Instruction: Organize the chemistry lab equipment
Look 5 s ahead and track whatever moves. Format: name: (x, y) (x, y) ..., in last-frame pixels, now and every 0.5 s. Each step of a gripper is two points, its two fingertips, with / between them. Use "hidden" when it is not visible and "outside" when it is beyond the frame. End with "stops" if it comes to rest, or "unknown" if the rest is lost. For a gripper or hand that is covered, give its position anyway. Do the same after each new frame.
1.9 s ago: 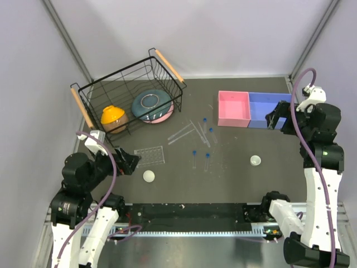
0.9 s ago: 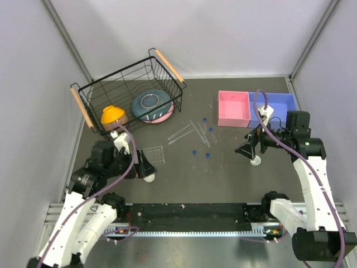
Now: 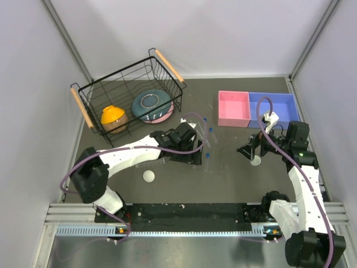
blue-capped test tube: (194, 160) (194, 160) (194, 160) (194, 159) (193, 155) (199, 144) (209, 134) (213, 133) (213, 135) (214, 144) (213, 162)
robot's left gripper: (183, 161)/(200, 163) (188, 155)/(202, 157) (190, 157)/(198, 158) (191, 160)/(195, 161) (189, 159)/(190, 159) (204, 142)/(205, 142) (212, 131)/(213, 131) (215, 134)/(215, 134) (210, 134)/(217, 133) (192, 138)/(204, 137) (201, 154)/(210, 153)
robot's right gripper: (237, 148)/(249, 139) (238, 144)/(251, 136) (239, 144)/(251, 136) (239, 143)/(251, 136) (238, 144)/(250, 136) (230, 148)/(235, 138) (216, 151)/(217, 143) (213, 140)/(213, 139) (213, 141)/(213, 140) (214, 151)/(214, 151) (214, 165)/(214, 165)

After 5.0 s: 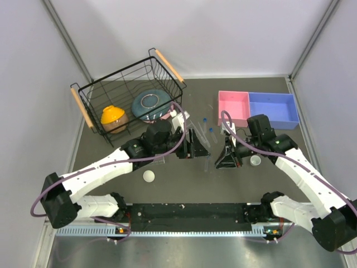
blue-capped test tube: (213, 164) (213, 164) (213, 164) (203, 162) (172, 156) hidden hidden hidden (136, 152) stops
robot's left gripper: (202, 154)/(210, 154) (204, 157)/(209, 157) (209, 159)/(211, 159) (205, 157)/(205, 157) (162, 153)/(162, 153) (139, 144)/(139, 144) (136, 146)/(137, 146) (137, 146)/(137, 146) (132, 148)/(139, 147) (122, 145)/(141, 142) (132, 157)/(148, 153)
robot's right gripper: (214, 165)/(214, 165) (215, 166)/(215, 166) (215, 166)/(215, 166) (216, 171)/(216, 160) (226, 160)/(233, 145) (229, 155)/(237, 143) (229, 155)/(237, 142) (229, 155)/(238, 142) (229, 155)/(238, 142) (228, 157)/(235, 145) (206, 157)/(218, 147)

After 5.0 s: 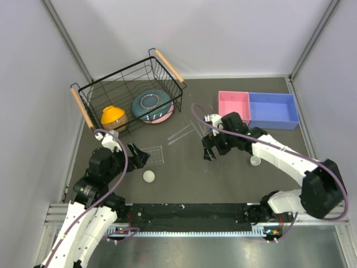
blue-capped test tube: (207, 162) (207, 162) (207, 162) (207, 165) (205, 166) (200, 174) (200, 179) (200, 179) (199, 178) (190, 173) hidden
robot's left gripper: (133, 158)/(148, 154) (136, 160)/(150, 156) (137, 161)/(151, 157) (143, 161)/(155, 157) (157, 168)/(164, 162) (171, 173)/(178, 167) (187, 173)/(193, 169) (197, 177)/(199, 174) (197, 175)/(198, 174) (183, 166)/(184, 166) (142, 146)/(144, 146)
robot's right gripper: (204, 157)/(217, 148) (200, 161)/(210, 155) (204, 164)/(208, 161) (206, 165)/(208, 163) (206, 167)/(206, 166) (199, 175)/(199, 174) (200, 180)/(200, 179) (201, 180)/(201, 179) (201, 179)/(201, 178) (210, 172)/(212, 157) (222, 166)/(226, 151)

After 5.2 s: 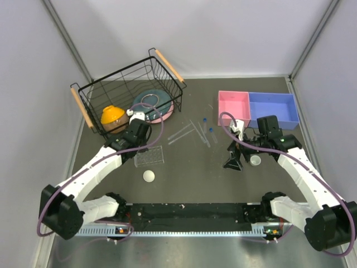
blue-capped test tube: (213, 136) (213, 136) (213, 136) (213, 136) (213, 136) (213, 136) (214, 135) (214, 135) (213, 136) (208, 143) (205, 152)
robot's left gripper: (139, 145)/(141, 145) (139, 144)/(141, 144) (139, 145)/(141, 145) (136, 145)/(145, 145) (132, 139)/(147, 138) (130, 142)/(149, 144) (134, 145)/(152, 147) (135, 145)/(153, 148) (137, 146)/(155, 148) (163, 153)/(171, 150) (182, 149)/(190, 143)
robot's right gripper: (223, 165)/(227, 150) (223, 165)/(227, 149) (223, 165)/(227, 150) (223, 165)/(227, 150) (223, 165)/(227, 150) (214, 145)/(223, 133) (214, 138)/(221, 132) (215, 138)/(216, 137) (215, 136)/(216, 136) (211, 149)/(211, 148) (207, 156)/(207, 155)

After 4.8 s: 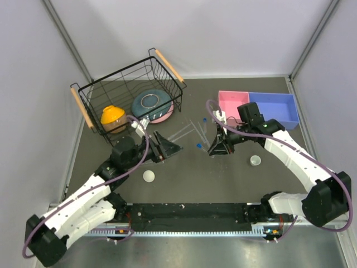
blue-capped test tube: (205, 151) (205, 153) (204, 156) (198, 159) (166, 160) hidden hidden hidden hidden hidden hidden
robot's left gripper: (176, 151)/(183, 147) (189, 146)/(197, 141) (200, 148)/(203, 147) (201, 150)/(202, 150) (164, 153)/(166, 153) (152, 149)/(154, 149) (150, 144)/(152, 144) (148, 137)/(149, 137) (146, 139)/(148, 139) (145, 141)/(147, 141) (144, 141)/(146, 141)
robot's right gripper: (208, 154)/(208, 153) (207, 157)/(207, 156) (207, 158)/(207, 157) (207, 160)/(207, 154) (217, 159)/(220, 141) (223, 157)/(229, 141) stops

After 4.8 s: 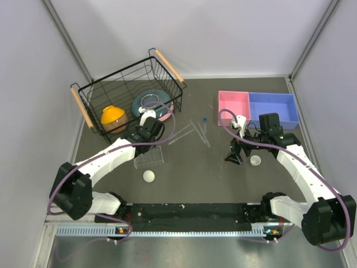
blue-capped test tube: (205, 126) (205, 126) (205, 126) (205, 126) (205, 126) (205, 126) (205, 126) (205, 125) (209, 127) (215, 133) (217, 142)
robot's left gripper: (144, 141)/(146, 141) (142, 142)/(145, 142) (137, 139)/(147, 139) (125, 134)/(145, 132) (121, 143)/(142, 144) (122, 144)/(142, 145) (122, 144)/(142, 145) (122, 144)/(143, 145) (123, 144)/(143, 146) (154, 158)/(163, 158) (170, 158)/(176, 158)
robot's right gripper: (224, 158)/(231, 143) (224, 158)/(231, 143) (224, 158)/(231, 143) (222, 159)/(227, 145) (198, 133)/(211, 124) (200, 122)/(206, 120) (202, 126)/(206, 125) (205, 127)/(206, 126) (206, 124)/(207, 124) (217, 132)/(218, 132) (217, 145)/(217, 144)

